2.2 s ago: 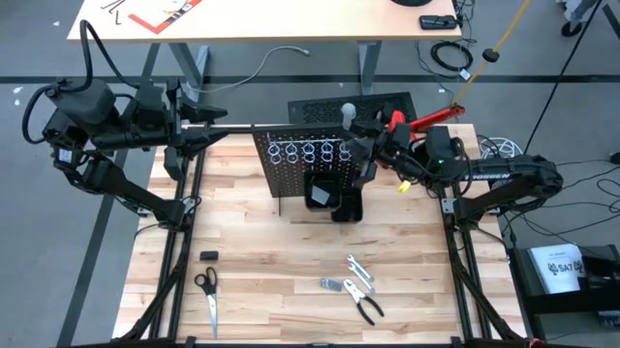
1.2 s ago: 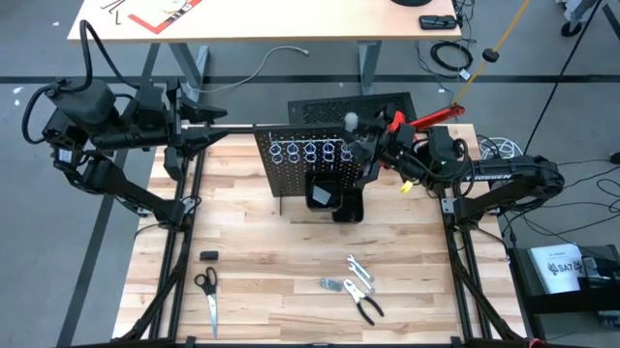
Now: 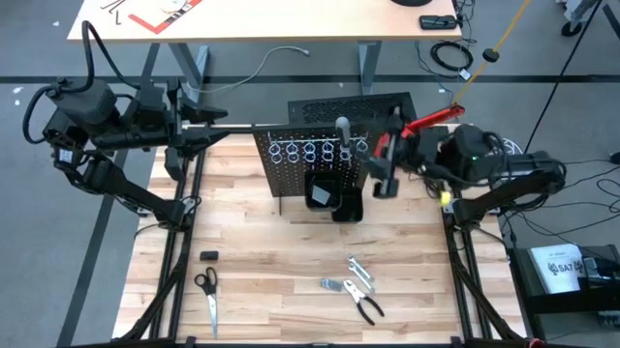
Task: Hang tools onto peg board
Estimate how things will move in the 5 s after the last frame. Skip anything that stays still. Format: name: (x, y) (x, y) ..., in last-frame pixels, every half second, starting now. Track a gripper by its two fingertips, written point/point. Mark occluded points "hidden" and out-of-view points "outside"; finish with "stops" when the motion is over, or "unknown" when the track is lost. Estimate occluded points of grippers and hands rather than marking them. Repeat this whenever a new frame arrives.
robot's right gripper: (349, 148)/(354, 125) (352, 209)/(352, 188) (357, 254)/(356, 240) (364, 277)/(367, 266) (354, 298)/(358, 288) (351, 299)/(355, 289) (352, 289)/(356, 283) (352, 288)/(354, 284) (349, 286)/(350, 283) (350, 288)/(350, 288) (341, 288)/(341, 287)

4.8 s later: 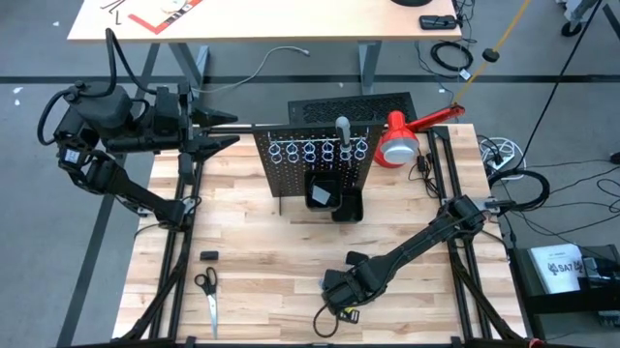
black-handled pliers: hidden hidden (308, 262) (294, 241) (294, 214) (297, 177) (295, 166) (295, 158) stops
robot's left gripper: (237, 118)/(240, 137) (237, 117)/(239, 135) (237, 116)/(239, 135) (233, 115)/(234, 135) (230, 114)/(231, 135) (237, 126)/(236, 148) (256, 135)/(256, 138) (256, 142)/(256, 145) (271, 150)/(270, 157) (282, 152)/(281, 159) (283, 152)/(282, 158)
robot's right gripper: (345, 290)/(345, 290) (329, 281)/(329, 281) (304, 254)/(304, 254) (292, 236)/(292, 236) (289, 218)/(289, 218) (293, 172)/(293, 172) (291, 160)/(291, 159) (289, 154)/(289, 153) stops

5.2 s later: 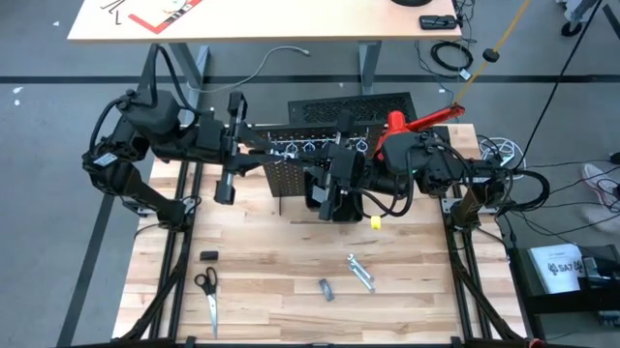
black-handled pliers: (291, 157) (290, 154) (288, 152) (288, 153) (289, 154) (290, 154) (291, 153) (291, 143) (291, 132) stops
robot's left gripper: (283, 152)/(283, 158) (283, 148)/(283, 152) (283, 140)/(282, 145) (282, 145)/(282, 149) (284, 150)/(283, 154) (286, 151)/(286, 155) (292, 146)/(292, 151) (293, 126)/(293, 130) (291, 115)/(291, 119) stops
robot's right gripper: (287, 154)/(287, 153) (287, 156)/(287, 154) (289, 172)/(294, 153) (298, 161)/(304, 146) (300, 146)/(300, 145) (294, 146)/(294, 146) (291, 145)/(291, 145) (306, 146)/(306, 146) (330, 159)/(330, 159) stops

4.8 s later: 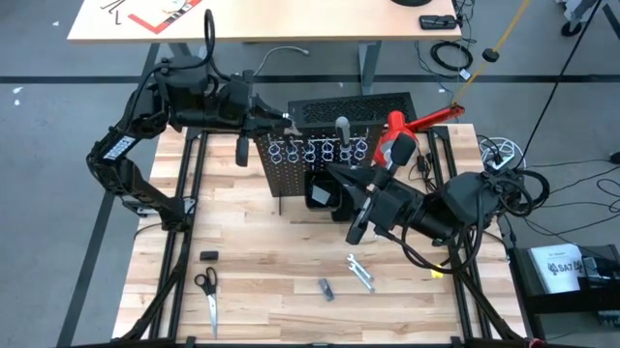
black-handled pliers: (291, 133) (299, 138) (304, 140) (301, 142) stops
robot's left gripper: (289, 120)/(289, 123) (300, 125)/(300, 128) (307, 126)/(307, 129) (305, 122)/(305, 130) (258, 105)/(258, 115) (236, 107)/(236, 117) (237, 111)/(237, 121) (236, 116)/(236, 125) (236, 114)/(236, 124) (226, 107)/(225, 117) (226, 108)/(226, 117)
robot's right gripper: (329, 163)/(329, 163) (329, 164)/(329, 164) (329, 166)/(329, 166) (329, 167)/(329, 167) (329, 187)/(331, 181) (340, 239)/(343, 229) (331, 291)/(336, 281) (324, 293)/(332, 280) (323, 293)/(330, 282) (327, 288)/(330, 283) (323, 278)/(326, 272)

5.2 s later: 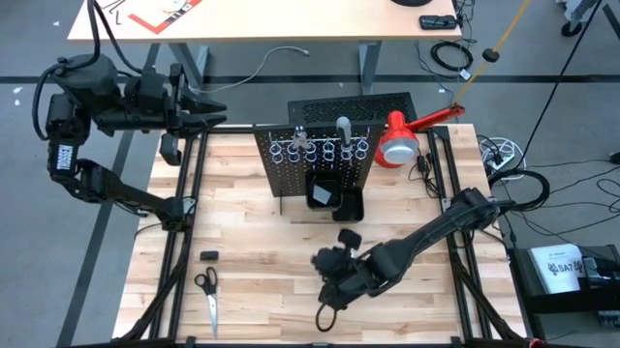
robot's left gripper: (226, 108)/(226, 118) (227, 108)/(227, 118) (227, 109)/(227, 119) (227, 111)/(227, 121) (227, 111)/(227, 121) (227, 110)/(227, 120) (229, 110)/(229, 120) (235, 111)/(235, 121) (246, 111)/(246, 121) stops
robot's right gripper: (319, 265)/(322, 259) (317, 201)/(321, 194) (317, 188)/(324, 176) (318, 207)/(324, 190) (346, 239)/(355, 223) (356, 284)/(365, 268) (334, 300)/(340, 285) (282, 268)/(285, 252) (248, 260)/(247, 240) (289, 215)/(289, 192) (375, 163)/(381, 141)

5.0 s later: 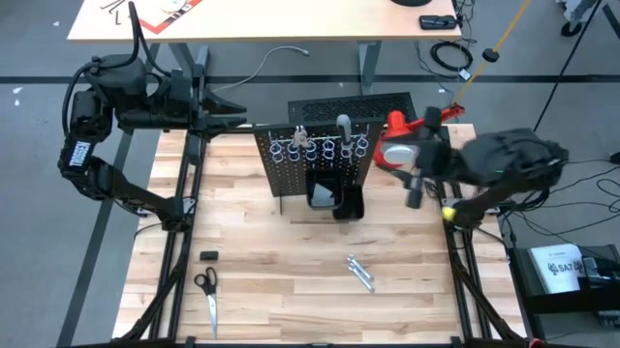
robot's left gripper: (246, 110)/(246, 120) (245, 108)/(246, 117) (245, 104)/(246, 114) (245, 104)/(246, 114) (246, 104)/(247, 114) (254, 106)/(255, 116) stops
robot's right gripper: (375, 163)/(381, 141) (383, 202)/(387, 185) (363, 255)/(365, 240) (358, 278)/(362, 265) (358, 277)/(364, 265) (362, 275)/(364, 271) (359, 275)/(359, 275) (350, 282)/(350, 282) (350, 285)/(352, 279) (355, 285)/(358, 275) (360, 277)/(360, 277)

